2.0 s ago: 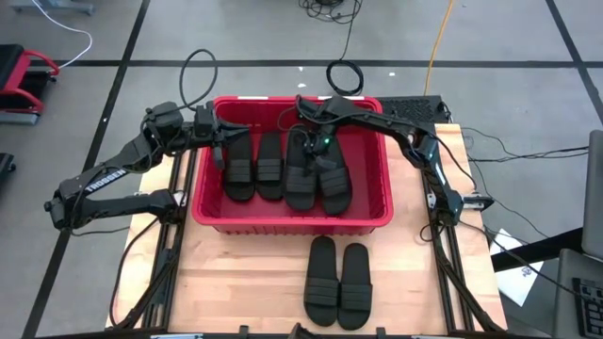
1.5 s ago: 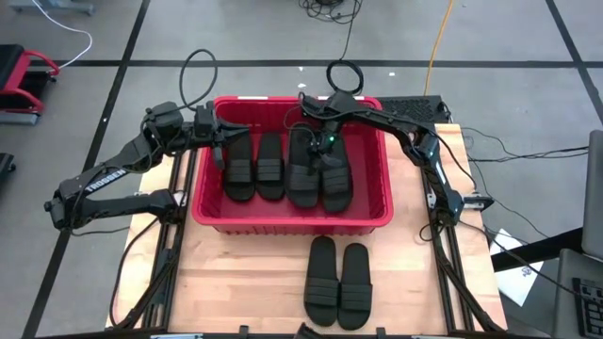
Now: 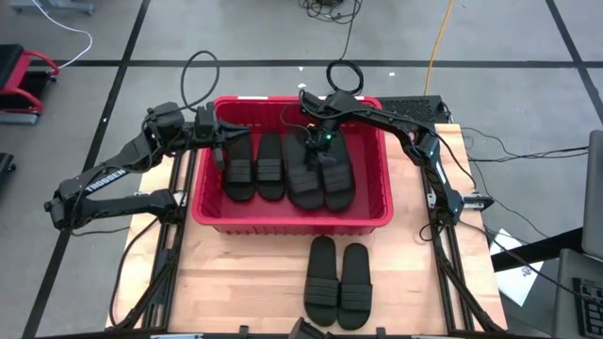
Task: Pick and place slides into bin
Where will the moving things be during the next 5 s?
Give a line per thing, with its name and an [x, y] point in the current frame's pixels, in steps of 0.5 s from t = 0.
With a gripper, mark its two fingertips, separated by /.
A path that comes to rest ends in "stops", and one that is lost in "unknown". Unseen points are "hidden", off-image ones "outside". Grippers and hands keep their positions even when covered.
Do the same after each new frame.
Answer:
robot's left gripper: [247, 129]/[248, 131] [247, 129]/[248, 130] [252, 143]/[252, 144] [247, 131]/[247, 133] [273, 145]/[273, 147] [273, 149]/[274, 150] [281, 148]/[281, 149] [273, 144]/[273, 145] [279, 145]/[279, 147] [285, 144]/[285, 146] [288, 146]/[288, 147]
robot's right gripper: [307, 168]/[304, 163] [302, 154]/[300, 148] [326, 105]/[326, 105] [353, 122]/[353, 122] [364, 126]/[364, 126] [373, 125]/[373, 125] [371, 130]/[371, 130] stops

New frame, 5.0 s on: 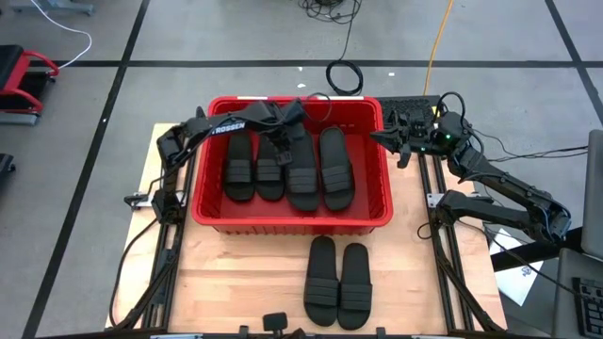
robot's left gripper: [288, 146]/[288, 147] [289, 146]/[289, 147] [281, 130]/[282, 131] [290, 129]/[290, 131] [297, 159]/[297, 160] [291, 210]/[290, 212] [288, 184]/[288, 184] [255, 170]/[255, 171] [239, 171]/[239, 171] [224, 164]/[224, 164] [223, 162]/[223, 162]
robot's right gripper: [374, 131]/[374, 131] [373, 131]/[373, 131] [374, 131]/[374, 131] [387, 144]/[387, 144] [399, 145]/[399, 145] [408, 146]/[408, 146] [418, 164]/[418, 164] [427, 175]/[427, 175] [429, 179]/[429, 179] [447, 183]/[447, 183] [468, 183]/[468, 183]

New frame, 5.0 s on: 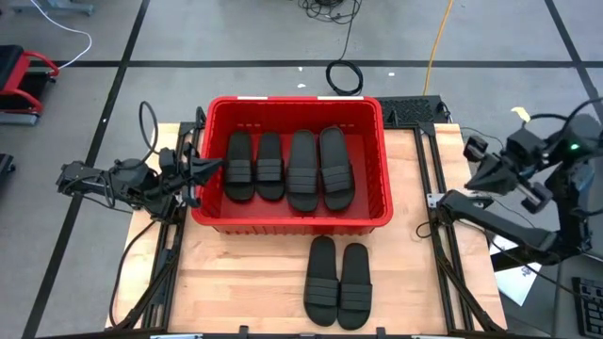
black slide sandal: [355, 286] [355, 286] [355, 286] [355, 286] [355, 286] [355, 286] [355, 291] [360, 295] [371, 283] [348, 220] [339, 157]
robot's left gripper: [223, 162]/[223, 162] [223, 160]/[223, 161] [225, 162]/[225, 162] [225, 164]/[225, 165] [226, 172]/[226, 172] [228, 174]/[228, 174] stops
robot's right gripper: [468, 183]/[468, 183] [415, 156]/[415, 156] [376, 209]/[376, 209] [397, 265]/[397, 265] [380, 289]/[374, 279] [364, 296]/[359, 284] [361, 306]/[357, 296] [363, 307]/[363, 307] [381, 294]/[381, 294] [357, 233]/[357, 233] [343, 167]/[343, 167]

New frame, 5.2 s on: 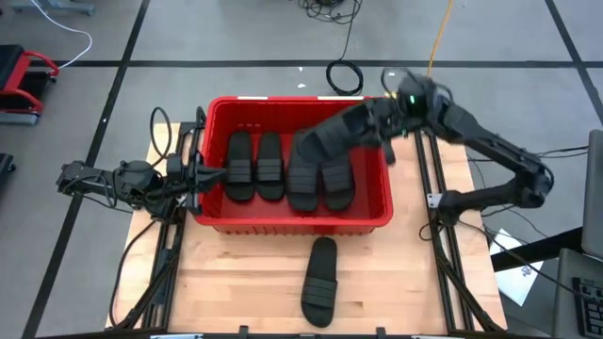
black slide sandal: [338, 133] [311, 105] [281, 131] [267, 157] [262, 161] [265, 163] stops
robot's left gripper: [229, 173]/[229, 173] [228, 163]/[228, 163] [229, 169]/[229, 170] [230, 178]/[230, 180] [230, 179]/[230, 180] [230, 178]/[230, 178] [229, 176]/[229, 176] [229, 179]/[229, 180] [229, 179]/[229, 180] [232, 179]/[232, 180] [256, 148]/[257, 149]
robot's right gripper: [348, 140]/[348, 140] [327, 100]/[327, 100] [294, 137]/[294, 137] [280, 161]/[280, 161] [270, 152]/[270, 152] [271, 157]/[271, 156] [269, 158]/[267, 155] [269, 158]/[267, 156] [269, 155]/[270, 150] [271, 144]/[269, 137] [335, 157]/[334, 157]

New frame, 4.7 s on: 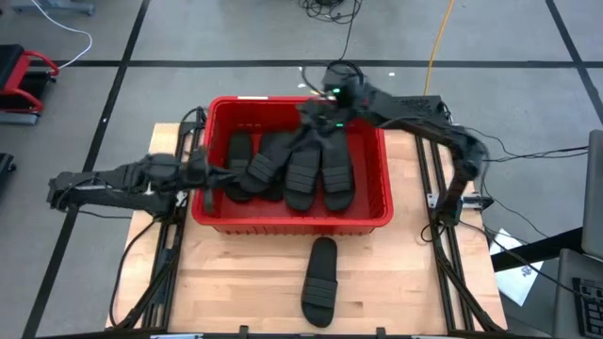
robot's left gripper: [239, 175]/[239, 175] [265, 134]/[266, 137] [260, 136]/[257, 150] [269, 143]/[265, 154] [271, 153]/[267, 162] [267, 158]/[265, 167] [261, 162]/[259, 169] [266, 163]/[266, 164] [270, 163]/[270, 163] [273, 164]/[273, 164] [269, 160]/[270, 163]
robot's right gripper: [292, 148]/[289, 144] [349, 164]/[349, 164] [363, 172]/[363, 172] [367, 168]/[367, 168] [368, 173]/[368, 173] [369, 176]/[369, 176] [370, 175]/[370, 175] stops

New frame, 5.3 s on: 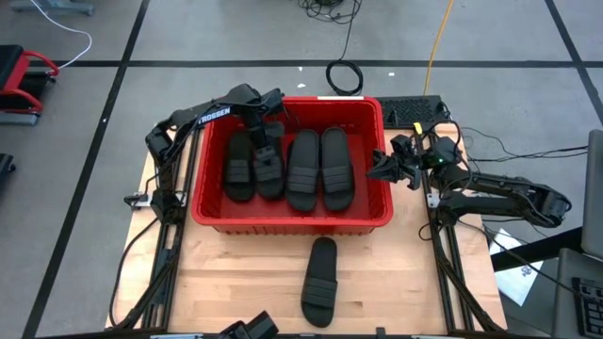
robot's left gripper: [266, 157]/[269, 164] [268, 156]/[268, 166] [273, 163]/[272, 169] [273, 164]/[273, 164] [271, 155]/[271, 161] [271, 129]/[273, 142] [279, 145]/[280, 149] [281, 176]/[281, 176] [291, 198]/[291, 198] [321, 249]/[321, 249] [316, 277]/[316, 277]
robot's right gripper: [371, 171]/[371, 171] [371, 171]/[371, 171] [371, 171]/[371, 171] [371, 171]/[371, 171] [371, 171]/[371, 171] [374, 177]/[373, 177] [376, 183]/[376, 183] [383, 165]/[383, 165] [397, 165]/[397, 165] [408, 183]/[408, 183] [412, 194]/[412, 194]

